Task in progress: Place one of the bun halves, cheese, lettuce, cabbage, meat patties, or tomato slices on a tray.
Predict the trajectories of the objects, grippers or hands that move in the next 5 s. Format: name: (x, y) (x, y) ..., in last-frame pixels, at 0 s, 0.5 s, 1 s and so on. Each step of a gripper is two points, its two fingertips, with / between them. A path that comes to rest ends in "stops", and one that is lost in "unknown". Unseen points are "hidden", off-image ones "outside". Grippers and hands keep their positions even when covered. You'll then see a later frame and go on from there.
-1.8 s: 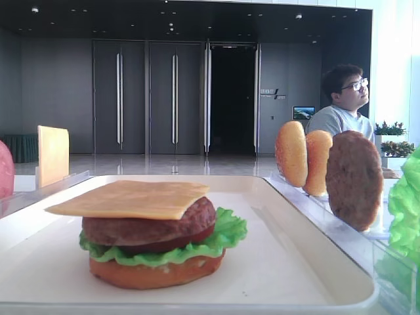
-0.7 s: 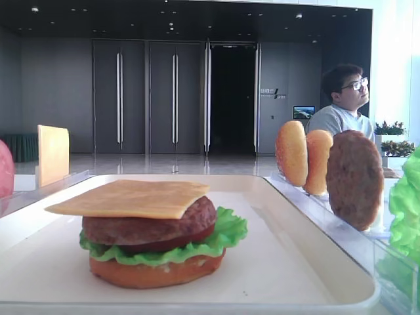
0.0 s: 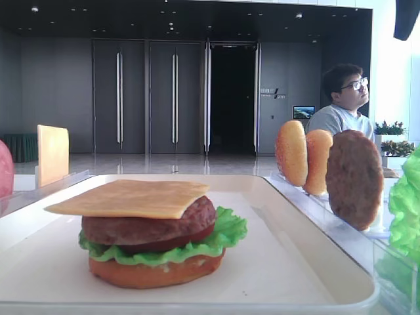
sesame top bun half: (291, 154) (291, 154) (291, 154) (291, 154) (291, 154) (291, 154) (291, 154) (291, 154) (291, 154) (292, 153) (299, 126)
robot's right gripper: (398, 36)/(419, 39) (275, 40)/(304, 46) (281, 101)/(312, 106) (282, 120)/(313, 126) (282, 123)/(312, 129) (277, 124)/(307, 130) (274, 128)/(305, 133) (270, 124)/(299, 129) (272, 129)/(299, 133) (279, 135)/(293, 137) (282, 115)/(296, 117)

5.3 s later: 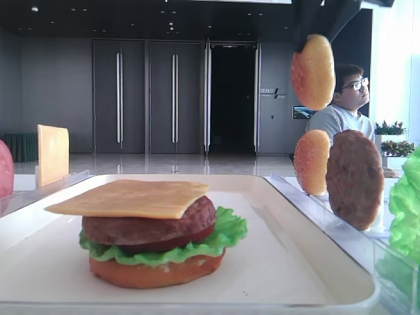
sesame top bun half: (313, 72) (330, 44) (347, 16) (219, 11) (100, 40) (121, 103) (149, 132) (143, 140) (153, 153) (177, 158) (194, 151)
robot's right gripper: (300, 42)/(315, 46) outside outside outside outside/(146, 30) (157, 76)/(169, 102) (167, 85)/(178, 110) (162, 95)/(174, 119) (164, 97)/(179, 126) (185, 122)/(211, 155) (200, 108)/(230, 137)

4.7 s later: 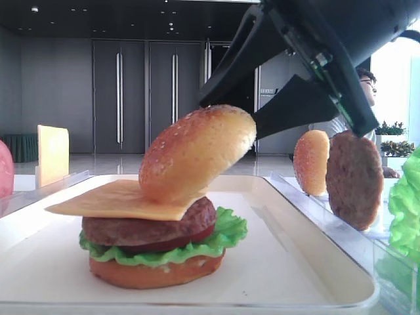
sesame top bun half: (197, 154) (192, 149) (191, 146) (170, 142) (150, 139) (134, 138) (137, 147) (141, 156) (149, 168) (158, 179) (159, 182)
robot's right gripper: (209, 102)/(235, 130) (181, 114)/(214, 142) (181, 117)/(207, 137) (133, 54)/(160, 84) (100, 67)/(127, 102) (132, 108)/(154, 135) (133, 114)/(156, 141) (137, 122)/(164, 151) (165, 117)/(203, 147) (246, 106)/(278, 121) outside

